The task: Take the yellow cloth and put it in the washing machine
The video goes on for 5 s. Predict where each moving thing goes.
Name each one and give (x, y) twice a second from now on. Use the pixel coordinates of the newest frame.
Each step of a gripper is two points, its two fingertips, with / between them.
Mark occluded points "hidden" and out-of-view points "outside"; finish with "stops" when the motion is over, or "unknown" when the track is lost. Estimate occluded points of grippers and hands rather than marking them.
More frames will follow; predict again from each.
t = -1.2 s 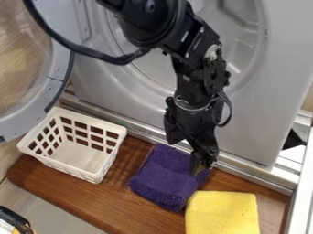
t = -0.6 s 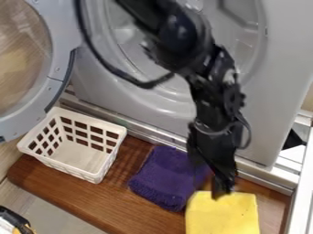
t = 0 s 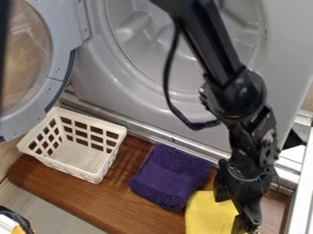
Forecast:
yellow cloth: (223, 219) (223, 220) (224, 224) (227, 221) (234, 198) (209, 156) (191, 119) (186, 91) (188, 78) (189, 73) (187, 75)
black robot gripper: (219, 201)/(237, 232) (214, 206)/(229, 232) (221, 220)/(226, 228) (224, 211)/(228, 217) (230, 189)/(234, 194) (203, 146)/(207, 151) (184, 110)/(188, 115) (177, 85)/(182, 89) (181, 73)/(185, 77) (183, 67)/(187, 71) (179, 65)/(189, 74)

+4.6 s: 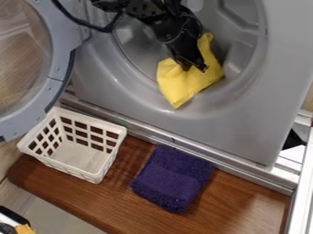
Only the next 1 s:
yellow cloth: (189, 72) (187, 75) (184, 78)
black robot gripper: (182, 66)/(187, 70) (178, 64)/(190, 75) (173, 62)/(193, 79)

